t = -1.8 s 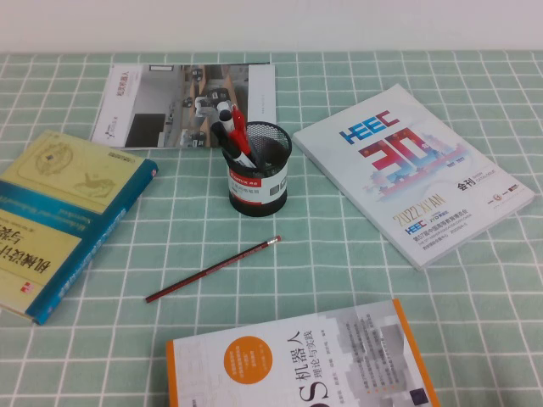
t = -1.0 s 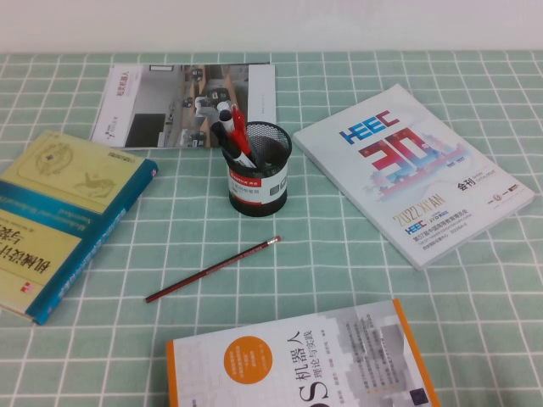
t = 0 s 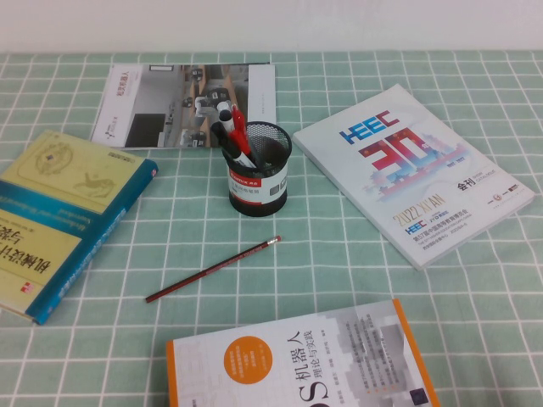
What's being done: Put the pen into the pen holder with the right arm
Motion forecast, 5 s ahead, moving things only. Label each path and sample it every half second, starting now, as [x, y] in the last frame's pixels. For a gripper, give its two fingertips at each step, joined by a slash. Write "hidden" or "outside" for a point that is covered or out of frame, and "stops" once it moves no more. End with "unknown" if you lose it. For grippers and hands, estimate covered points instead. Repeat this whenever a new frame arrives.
red pencil with eraser: [213, 269] [213, 269] [213, 269] [213, 269] [213, 269] [213, 269] [213, 269] [213, 269] [213, 269] [215, 272] [222, 282]
robot's right gripper: outside outside outside [521, 207]/[521, 207] [378, 157]/[378, 157] [265, 216]/[265, 216] [216, 266]/[216, 266] [199, 274]/[196, 261] [217, 284]/[211, 268] [212, 282]/[207, 266] [225, 298]/[223, 289]

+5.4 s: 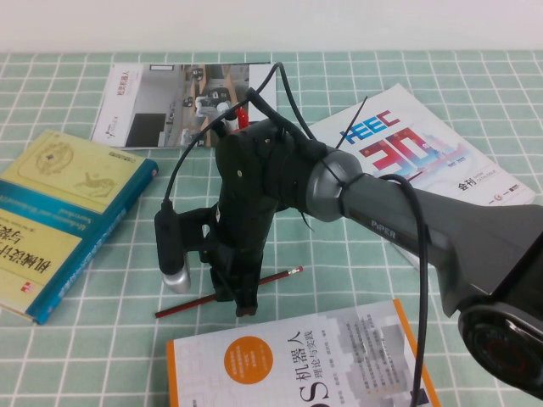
red pencil with eraser: [229, 292] [235, 280] [241, 268] [236, 237] [219, 140] [259, 56] [263, 63] [254, 68] [246, 92] [238, 119] [233, 136]
robot's right gripper: [230, 297]/[229, 289] [231, 294]/[231, 291] [238, 291]/[238, 289] [224, 241]/[224, 239] [197, 154]/[198, 152] [267, 41]/[270, 39] [262, 34]/[265, 33] [255, 54]/[257, 54] [264, 72]/[266, 72] [253, 81]/[264, 77] [258, 49]/[281, 42]

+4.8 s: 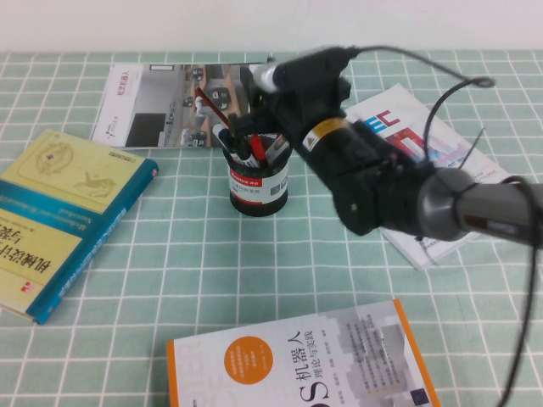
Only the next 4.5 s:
robot's right gripper: [246, 72]/[269, 65] [309, 41]/[310, 40] [411, 198]/[411, 197] [463, 305]/[463, 305] outside outside stops

